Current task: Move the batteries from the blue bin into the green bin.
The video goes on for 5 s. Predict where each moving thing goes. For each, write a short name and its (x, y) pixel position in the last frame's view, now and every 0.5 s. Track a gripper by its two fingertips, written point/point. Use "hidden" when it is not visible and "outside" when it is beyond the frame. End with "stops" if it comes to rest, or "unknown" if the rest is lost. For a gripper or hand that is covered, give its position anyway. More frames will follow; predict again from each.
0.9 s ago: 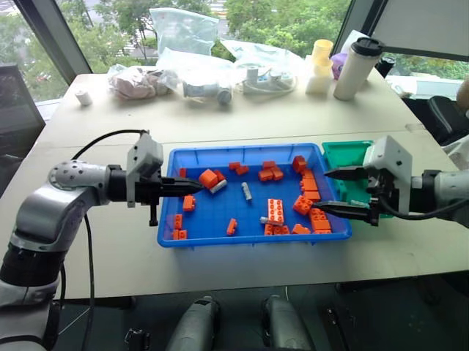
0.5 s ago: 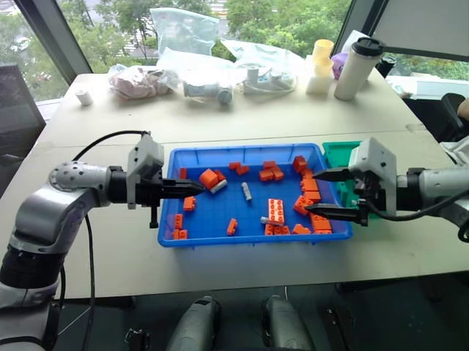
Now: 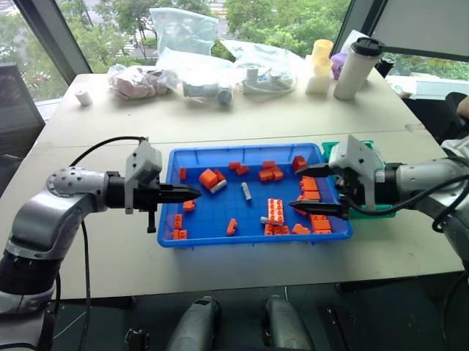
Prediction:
grey battery: (218, 186) (214, 186) (211, 187) (209, 188) (261, 180) (337, 185) hidden (358, 193) hidden (358, 193) hidden
grey battery: (246, 191) (242, 190) hidden hidden (239, 189) (239, 189) (241, 189) (241, 189) hidden (350, 178) hidden
left gripper: (202, 192)/(200, 195) (188, 170)/(186, 173) (185, 171)/(184, 174) (185, 172)/(183, 175) (191, 171)/(190, 174) (203, 171)/(201, 174) (205, 171)/(203, 174) (202, 172)/(200, 175) (202, 171)/(200, 174) (208, 169)/(207, 172) (211, 167)/(209, 170)
right gripper: (295, 173)/(289, 204) (224, 173)/(213, 195) (202, 173)/(200, 194) (193, 176)/(197, 193) (249, 160)/(247, 177) (329, 139)/(314, 161) (265, 166)/(252, 191) (236, 178)/(232, 197) (265, 145)/(267, 165) (339, 147)/(331, 165) (309, 162)/(296, 190)

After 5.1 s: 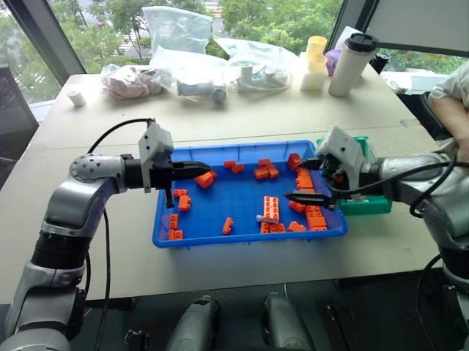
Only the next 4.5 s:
grey battery: (267, 219) (267, 219) (267, 219) (266, 219) (267, 219) (269, 220) (270, 221) (269, 214) (300, 174) (354, 132)
long orange brick: (270, 208) (270, 208) (270, 208) (257, 194) (207, 209) stops
small orange brick: (273, 227) (273, 227) (273, 227) (271, 227) (273, 227) (274, 228) (273, 229) (281, 224) (283, 217) (284, 217)
small orange brick: (281, 227) (281, 227) (281, 227) (279, 227) (281, 227) (282, 228) (282, 229) (289, 227) stops
right gripper: (297, 165)/(284, 196) (281, 182)/(272, 212) (272, 195)/(267, 223) (261, 182)/(256, 207) (220, 180)/(212, 205) (256, 184)/(248, 212) (268, 195)/(262, 223) (272, 203)/(270, 218) (306, 170)/(302, 179) (361, 130)/(355, 140)

